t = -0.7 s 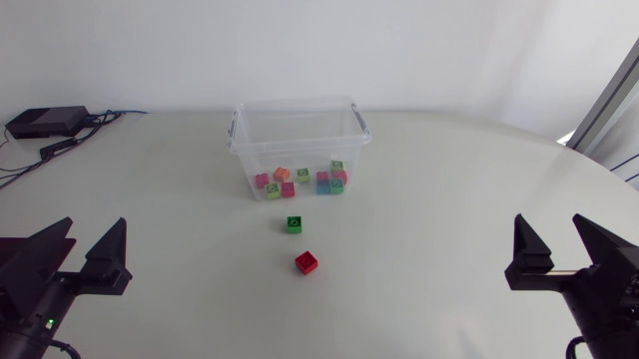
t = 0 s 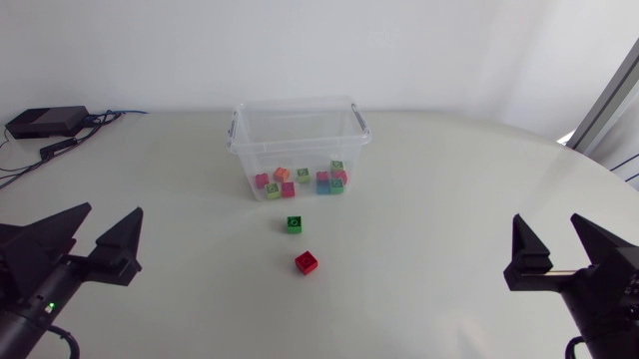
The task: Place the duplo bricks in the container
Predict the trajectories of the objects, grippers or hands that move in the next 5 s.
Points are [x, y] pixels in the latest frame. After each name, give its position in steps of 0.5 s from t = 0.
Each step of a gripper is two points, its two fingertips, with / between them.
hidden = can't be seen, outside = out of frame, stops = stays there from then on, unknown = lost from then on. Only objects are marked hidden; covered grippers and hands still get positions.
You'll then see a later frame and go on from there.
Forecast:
red duplo brick: [307, 262] [307, 262] [307, 262] [308, 264] [306, 234] [286, 93] [282, 149] [276, 178] [276, 178] hidden hidden
robot's left gripper: [95, 209]/[149, 215] [196, 196]/[233, 209] [270, 241]/[296, 269] [298, 259]/[318, 283] [309, 255]/[318, 263] [286, 76]/[298, 80] [268, 101]/[298, 115] [268, 170]/[288, 200] [277, 209]/[289, 238] [285, 216]/[294, 244] [290, 226]/[293, 235]

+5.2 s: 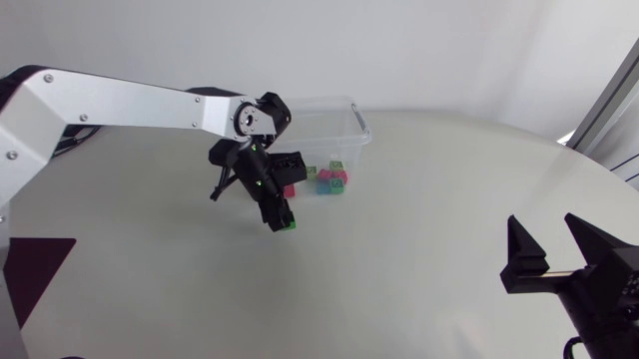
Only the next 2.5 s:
green duplo brick: [287, 221] [272, 65] [287, 103] [302, 141] [312, 164] [312, 164]
robot's left gripper: [283, 220]/[286, 230] [265, 69]/[274, 75] [267, 94]/[293, 111] [170, 45]/[215, 67] [75, 115]/[136, 138] [64, 176]/[128, 191]

